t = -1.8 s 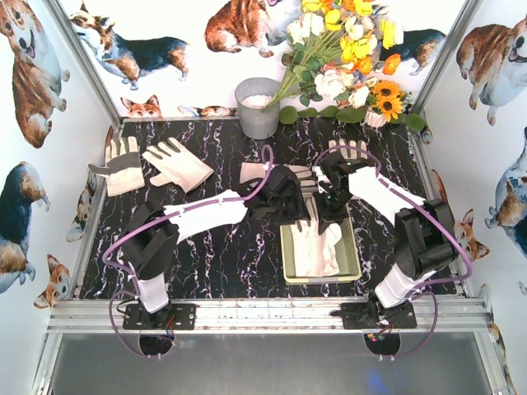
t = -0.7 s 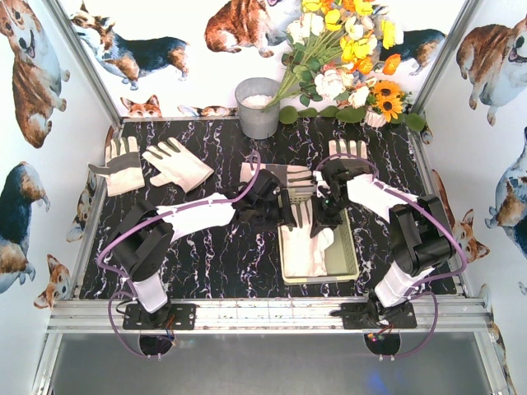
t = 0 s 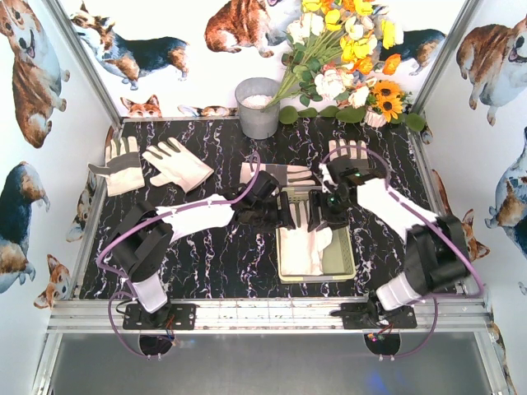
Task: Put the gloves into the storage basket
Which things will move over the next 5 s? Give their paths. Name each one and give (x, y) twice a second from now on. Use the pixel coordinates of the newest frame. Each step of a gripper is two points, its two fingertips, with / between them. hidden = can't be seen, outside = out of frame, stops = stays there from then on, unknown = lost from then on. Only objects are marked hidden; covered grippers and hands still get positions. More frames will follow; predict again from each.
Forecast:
white and grey work glove: (178, 165) (178, 165) (178, 165) (178, 165) (178, 165) (178, 165) (178, 166) (179, 169) (173, 179) (145, 206) (168, 221)
robot's left gripper: (278, 231)/(294, 227) (276, 228)/(292, 224) (279, 229)/(295, 225) (276, 230)/(296, 226) (202, 188)/(221, 176) (154, 188)/(165, 177) (153, 184)/(159, 177) (157, 179)/(157, 179) (150, 179)/(150, 179) (123, 191)/(123, 191) (173, 204)/(173, 204)
robot's right gripper: (309, 229)/(324, 230) (317, 225)/(331, 226) (313, 237)/(318, 237) (310, 234)/(320, 235) (312, 208)/(328, 209) (310, 195)/(326, 200) (308, 190)/(325, 196) (304, 185)/(321, 190) (284, 183)/(302, 184) (262, 195)/(279, 192) (267, 201)/(285, 198)

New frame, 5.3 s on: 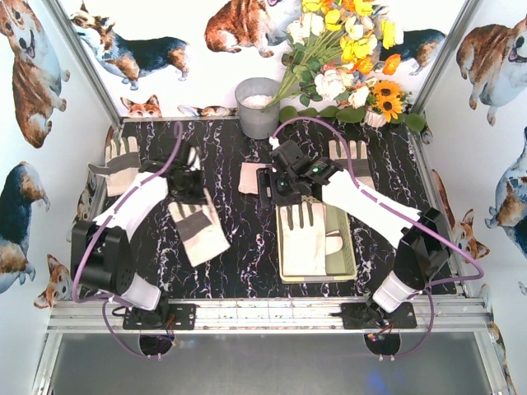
white and grey work glove: (198, 228) (215, 230) (215, 230) (215, 230) (213, 230) (215, 240) (218, 252) stops
robot's left gripper: (208, 203)/(208, 203) (201, 203)/(215, 198) (184, 219)/(196, 213) (187, 222)/(196, 217) (191, 214)/(195, 212) (194, 223)/(196, 222) (181, 232)/(195, 225) (149, 187)/(163, 180) (139, 186)/(148, 181) (141, 182)/(147, 178) (139, 183)/(144, 179)
robot's right gripper: (258, 207)/(277, 204) (241, 212)/(260, 211) (235, 217)/(252, 216) (241, 221)/(253, 221) (244, 221)/(246, 221) (247, 235)/(248, 235) (247, 242)/(256, 241) (239, 218)/(254, 216) (272, 197)/(288, 200) (279, 193)/(294, 197) (278, 193)/(293, 197)

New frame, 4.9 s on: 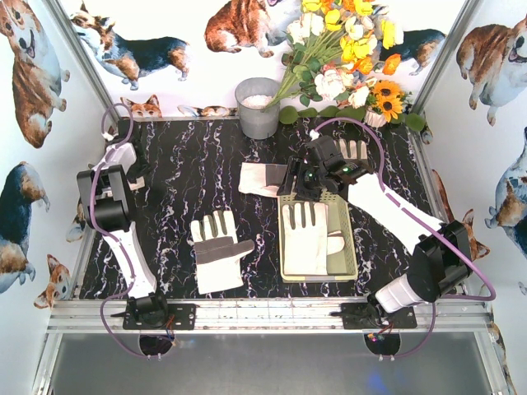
white and grey work glove: (121, 166) (121, 166) (128, 183) (140, 201) (166, 213) (198, 222) (199, 222) (199, 222) (198, 222) (192, 220) (182, 216)
robot's left gripper: (137, 181)/(143, 177) (142, 181)/(143, 181) (147, 194)/(147, 194) (158, 210)/(158, 210) (181, 220)/(181, 220) (196, 220)/(213, 212) (166, 224)/(178, 211) (165, 233)/(175, 222) (170, 223)/(172, 222) (161, 213)/(161, 213) (158, 192)/(158, 192)
robot's right gripper: (278, 193)/(293, 197) (278, 192)/(293, 197) (277, 193)/(292, 197) (275, 198)/(289, 201) (280, 207)/(294, 210) (278, 215)/(292, 219) (256, 202)/(271, 205) (253, 203)/(268, 207) (254, 205)/(269, 210) (252, 206)/(267, 210) (210, 205)/(231, 205)

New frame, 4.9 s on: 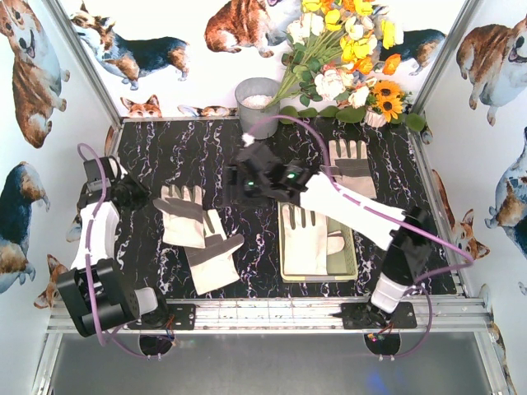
white and grey work glove: (181, 216) (188, 212) (198, 202) (199, 200) (203, 201) (222, 198) (257, 160) (260, 140) (257, 132) (256, 136) (256, 145)
robot's left gripper: (158, 195)/(158, 195) (172, 188)/(172, 188) (185, 174)/(185, 174) (192, 173)/(192, 173) (194, 173)/(194, 173) (179, 169)/(192, 151) (189, 164)/(200, 144) (233, 151)/(237, 134) (247, 155)/(245, 140) (246, 143)/(245, 140) (244, 151)/(244, 151)
robot's right gripper: (217, 205)/(238, 206) (177, 207)/(202, 201) (179, 214)/(203, 204) (192, 198)/(212, 188) (203, 194)/(203, 194) (220, 191)/(220, 190) (262, 150)/(263, 150) (265, 131)/(265, 131) (259, 123)/(260, 123) (260, 129)/(261, 129) (263, 136)/(266, 138)

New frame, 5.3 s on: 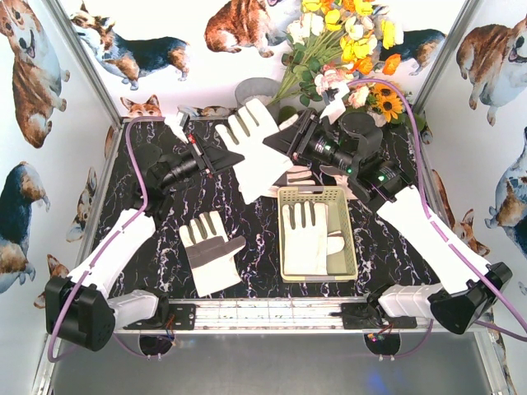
white and grey work glove: (257, 151) (259, 161) (249, 175) (228, 212) (216, 236) (213, 247) stops
robot's left gripper: (245, 157)/(245, 157) (244, 163)/(244, 163) (238, 169)/(238, 169) (215, 216)/(215, 216) (204, 242)/(204, 242) (199, 252)/(199, 252) (193, 250)/(193, 250) (190, 251)/(190, 251) (191, 254)/(191, 254) (177, 259)/(186, 254) (184, 250)/(192, 244)
robot's right gripper: (264, 139)/(270, 141) (269, 144)/(274, 146) (266, 156)/(266, 156) (236, 201)/(236, 201) (227, 224)/(227, 224) (220, 233)/(220, 233) (217, 233)/(217, 233) (213, 231)/(213, 231) (213, 235)/(213, 235) (218, 234)/(218, 234) (218, 234)/(218, 234)

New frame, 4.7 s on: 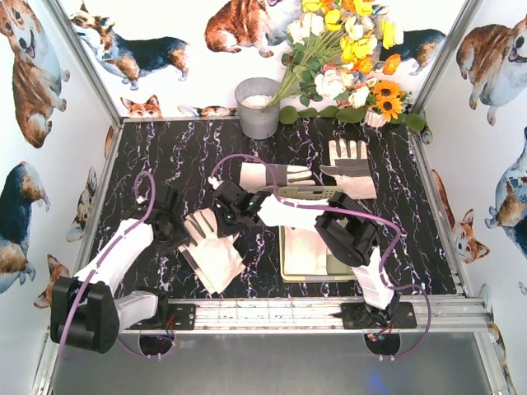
robot's left gripper: (178, 252)/(187, 246) (187, 250)/(191, 248) (180, 243)/(180, 243) (178, 246)/(181, 244) (181, 245)/(184, 242) (184, 243)/(186, 241) (185, 238)/(185, 238) (177, 238)/(177, 238) stops

